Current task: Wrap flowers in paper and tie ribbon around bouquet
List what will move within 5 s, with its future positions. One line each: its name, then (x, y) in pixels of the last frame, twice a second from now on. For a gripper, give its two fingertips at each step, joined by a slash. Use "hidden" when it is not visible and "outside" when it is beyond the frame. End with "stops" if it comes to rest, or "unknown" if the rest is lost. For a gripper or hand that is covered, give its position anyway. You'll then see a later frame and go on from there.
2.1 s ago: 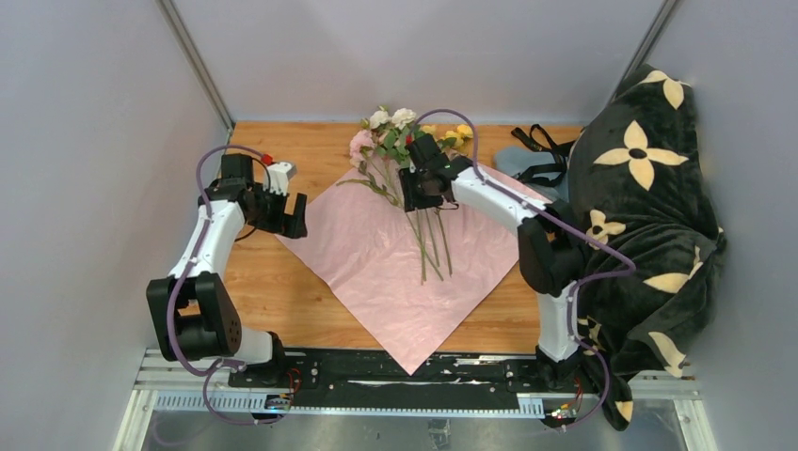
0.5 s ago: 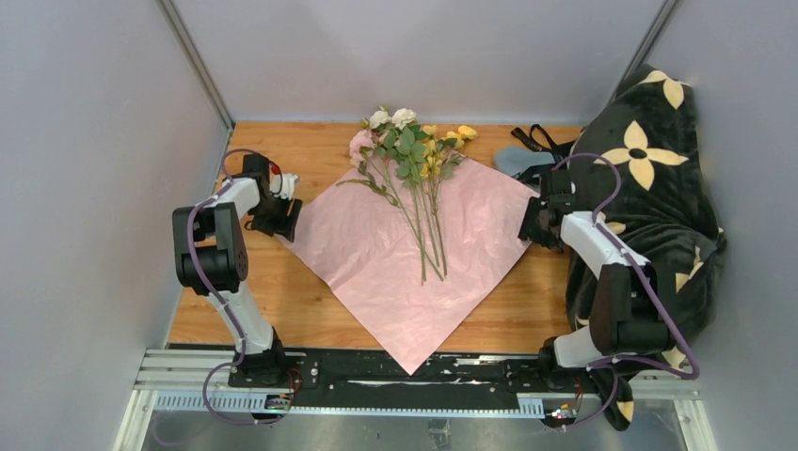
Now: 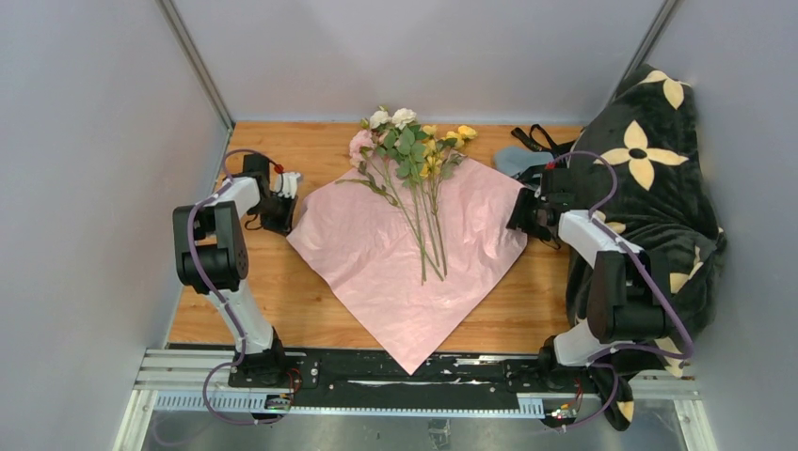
robot's left gripper: (292, 236)/(292, 236) (269, 230)/(269, 230) (286, 249)/(292, 251) (280, 250)/(294, 252) (302, 239)/(317, 252) (353, 287)/(340, 316) (375, 290)/(357, 316) (378, 287)/(365, 307) (367, 306)/(367, 306) stops
robot's right gripper: (509, 225)/(528, 232) (495, 232)/(496, 232) (452, 219)/(454, 219) (343, 287)/(350, 271) (393, 269)/(404, 255) (455, 237)/(456, 237) (425, 246)/(425, 246) (433, 274)/(440, 260) (456, 352)/(440, 330) (431, 347)/(431, 347) (437, 309)/(435, 305)

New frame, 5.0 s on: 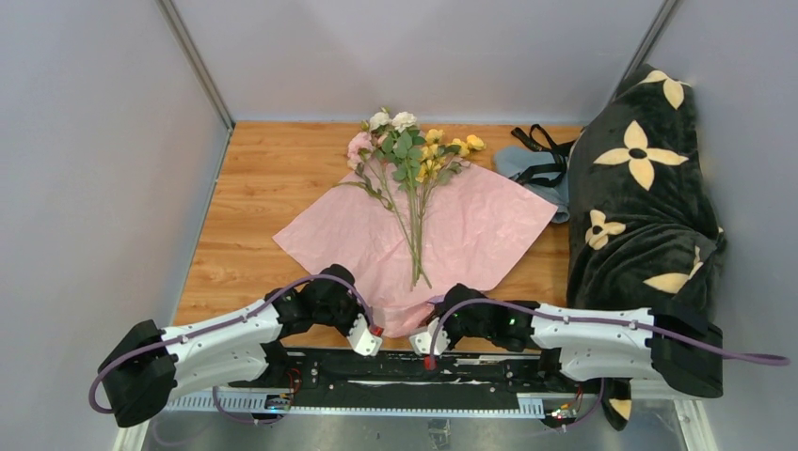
robot's left gripper: (366, 310)/(366, 310) (366, 309)/(366, 309) (366, 308)/(366, 308) (372, 287)/(360, 320) (372, 273)/(373, 311) (370, 285)/(370, 288) (358, 307)/(358, 307) (372, 273)/(376, 297) (382, 272)/(382, 272) (381, 263)/(381, 263) (373, 255)/(385, 265)
robot's right gripper: (437, 309)/(435, 306) (449, 314)/(440, 296) (434, 323)/(428, 306) (433, 291)/(433, 291) (434, 259)/(434, 259) (440, 257)/(440, 257) (435, 269)/(435, 269) (430, 271)/(430, 271) (432, 268)/(435, 262) (426, 268)/(426, 268) (440, 291)/(440, 291)

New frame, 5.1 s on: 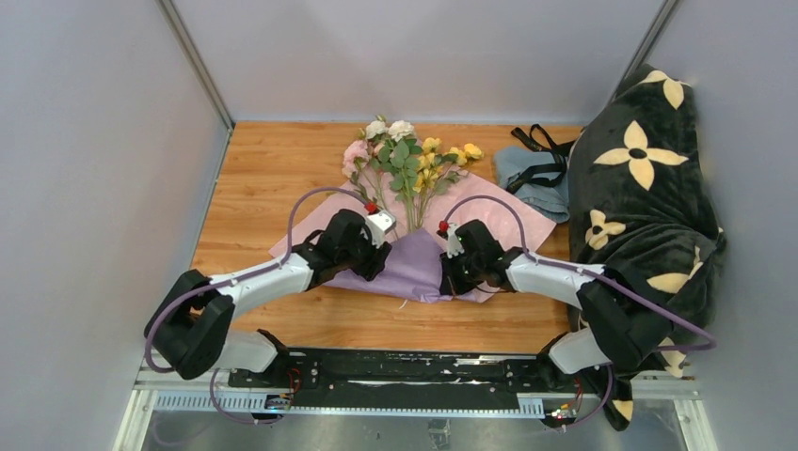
robot's left gripper: (372, 254)/(385, 266) (395, 269)/(397, 279) (388, 264)/(388, 275) (374, 288)/(371, 294) (370, 287)/(366, 294) (369, 287)/(365, 294) (367, 287)/(364, 294) (366, 286)/(362, 295) (354, 289)/(348, 298) (299, 280)/(294, 296) (379, 256)/(384, 265)
robot's right gripper: (441, 291)/(441, 291) (435, 287)/(435, 287) (430, 291)/(430, 291) (430, 294)/(430, 294) (477, 295)/(477, 295) (443, 280)/(443, 280) (461, 302)/(461, 302) (469, 272)/(469, 272) (428, 291)/(428, 291) (429, 291)/(429, 291) (423, 286)/(423, 286)

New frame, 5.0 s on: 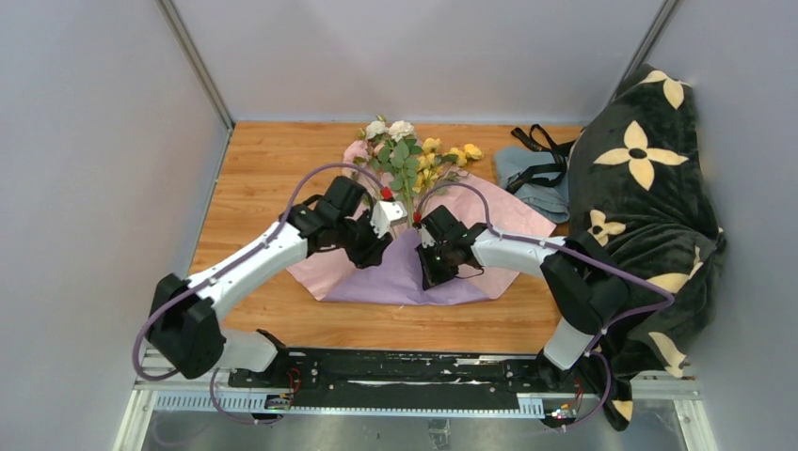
pink and purple wrapping paper: (410, 238) (410, 238) (410, 238) (410, 238) (409, 237) (401, 228) (380, 217) (373, 218) stops
robot's left gripper: (376, 252)/(381, 262) (387, 260)/(396, 264) (386, 260)/(396, 264) (385, 260)/(396, 264) (384, 260)/(398, 264) (384, 254)/(400, 260) (382, 244)/(398, 249) (353, 230)/(371, 232) (364, 199)/(383, 210) (376, 220)/(396, 224) (390, 226)/(390, 226)
robot's right gripper: (424, 287)/(424, 287) (429, 281)/(429, 281) (454, 295)/(474, 298) (458, 298)/(476, 312) (460, 299)/(461, 300) (467, 277)/(467, 277) (423, 279)/(423, 279) (402, 289)/(402, 289) (398, 289)/(398, 289) (398, 288)/(398, 288) (407, 289)/(407, 289)

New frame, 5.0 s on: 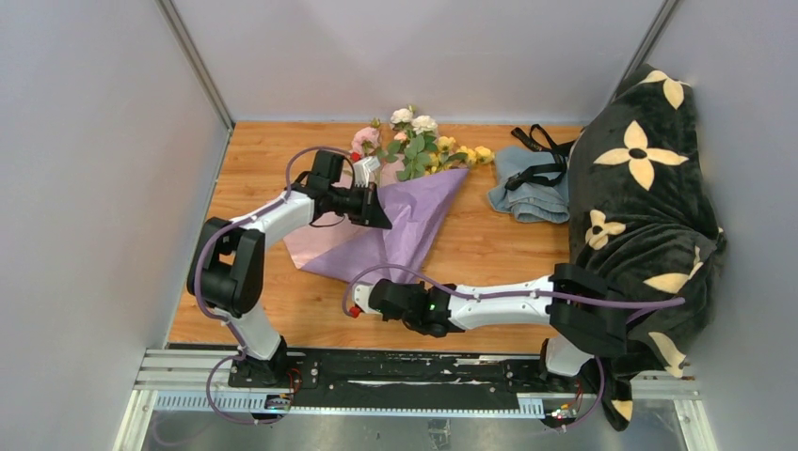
robot's left gripper: (392, 225)/(392, 225) (369, 239)/(369, 239) (365, 241)/(365, 241) (363, 241)/(363, 241) (363, 242)/(363, 242) (363, 239)/(363, 239) (362, 241)/(362, 241) (362, 242)/(362, 242) (362, 242)/(362, 242) (362, 242)/(362, 242) (288, 198)/(317, 197)
robot's right gripper: (407, 289)/(407, 289) (412, 304)/(412, 285) (391, 265)/(391, 265) (452, 249)/(454, 248) (432, 210)/(447, 212) (433, 195)/(433, 195) (453, 194)/(460, 194) (421, 260)/(421, 260) (443, 259)/(445, 259) (384, 278)/(384, 278) (385, 285)/(385, 285)

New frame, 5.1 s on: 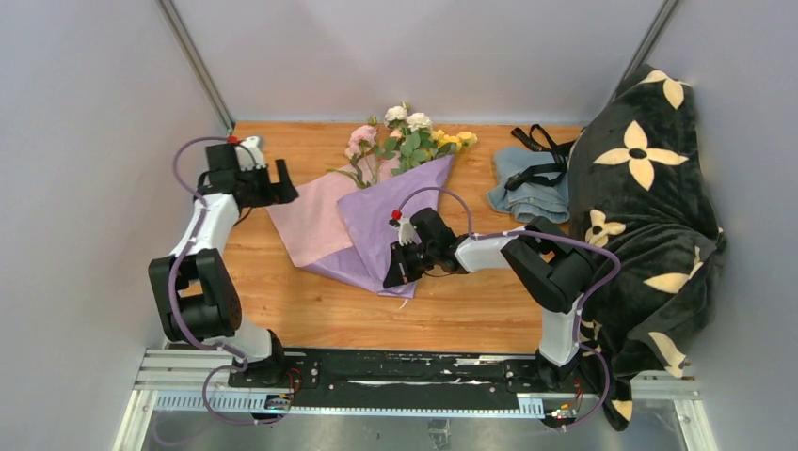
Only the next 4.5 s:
robot's left gripper: (270, 198)/(300, 194) (262, 222)/(290, 212) (272, 202)/(285, 199) (306, 210)/(306, 210) (347, 195)/(347, 195) (285, 228)/(314, 223) (351, 279)/(358, 277) (354, 273)/(354, 273) (308, 275)/(308, 275) (300, 280)/(326, 264)

